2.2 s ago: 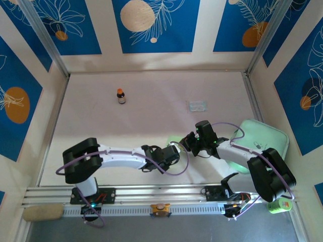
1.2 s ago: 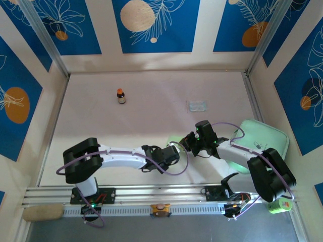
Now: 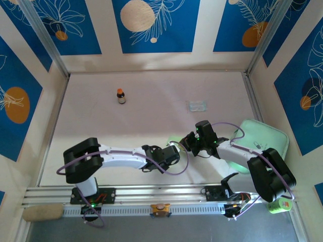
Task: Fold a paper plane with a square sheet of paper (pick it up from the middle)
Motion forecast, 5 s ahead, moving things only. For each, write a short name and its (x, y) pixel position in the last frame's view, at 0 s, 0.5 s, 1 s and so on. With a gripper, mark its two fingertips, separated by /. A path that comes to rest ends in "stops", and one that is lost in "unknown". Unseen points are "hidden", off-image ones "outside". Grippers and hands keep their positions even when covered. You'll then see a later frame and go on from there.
robot's right gripper: (180, 144)/(180, 144) (180, 144)/(180, 144) (180, 144)/(180, 144) (182, 141)/(184, 145) (188, 143)/(191, 148) (188, 148)/(191, 151) (188, 149)/(190, 153) (181, 145)/(185, 149) (178, 137)/(181, 142) (178, 142)/(180, 144) (179, 143)/(179, 143)

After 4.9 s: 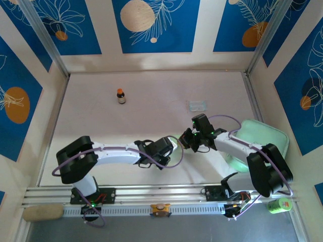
green folded paper: (170, 148) (170, 148) (170, 149) (171, 149) (172, 149) (173, 148) (170, 147) (168, 146) (167, 146) (165, 145) (164, 145)
robot's left gripper: (164, 158)/(166, 160) (165, 159)/(166, 161) (164, 161)/(165, 161) (165, 162)/(165, 162) (169, 161)/(169, 161) (170, 162)/(170, 162) (168, 160)/(168, 160) (166, 159)/(166, 159) (165, 158)/(165, 158) (163, 157)/(163, 156) (163, 157)/(163, 157)
robot's right gripper: (179, 143)/(179, 143) (179, 144)/(179, 144) (180, 144)/(180, 145) (182, 141)/(185, 144) (189, 143)/(192, 146) (181, 148)/(182, 149) (176, 149)/(177, 150) (172, 147)/(173, 148) (168, 145)/(169, 145) (167, 144)/(168, 145) (164, 143)/(165, 144)

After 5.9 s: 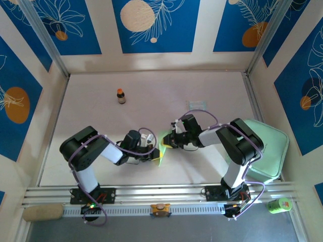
robot's left gripper: (161, 156)/(162, 155) (161, 155)/(161, 155) (161, 155)/(161, 155) (160, 157)/(161, 157) (158, 159)/(159, 158) (157, 160)/(157, 160) (155, 162)/(156, 162) (155, 163)/(155, 163) (152, 164)/(152, 164) (162, 154)/(163, 154) (162, 154)/(162, 154)

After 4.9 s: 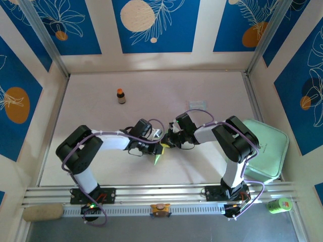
robot's left gripper: (163, 153)/(163, 153) (161, 155)/(161, 155) (160, 158)/(161, 158) (161, 158)/(161, 158) (163, 157)/(163, 157) (163, 157)/(163, 157) (163, 157)/(163, 157) (163, 157)/(163, 157) (159, 161)/(159, 161) (160, 154)/(160, 154) (159, 163)/(159, 163)
robot's right gripper: (161, 144)/(161, 144) (161, 143)/(162, 144) (163, 144)/(164, 144) (162, 146)/(163, 146) (166, 143)/(167, 143) (174, 138)/(175, 139) (182, 134)/(183, 134) (168, 142)/(168, 142) stops

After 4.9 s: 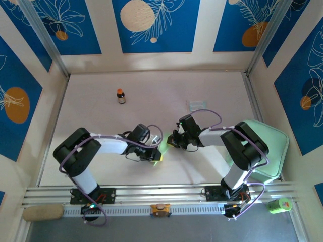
robot's left gripper: (161, 160)/(162, 160) (151, 168)/(152, 168) (163, 150)/(163, 150) (165, 153)/(165, 153) (165, 153)/(165, 153) (165, 153)/(165, 153) (164, 154)/(165, 154) (165, 153)/(166, 153) (166, 154)/(167, 154) (164, 155)/(166, 155) (160, 159)/(162, 159)
robot's right gripper: (168, 143)/(168, 143) (168, 143)/(168, 143) (168, 143)/(168, 143) (169, 143)/(170, 143) (168, 144)/(169, 144) (182, 134)/(182, 134) (173, 138)/(173, 138) (173, 142)/(173, 142) stops

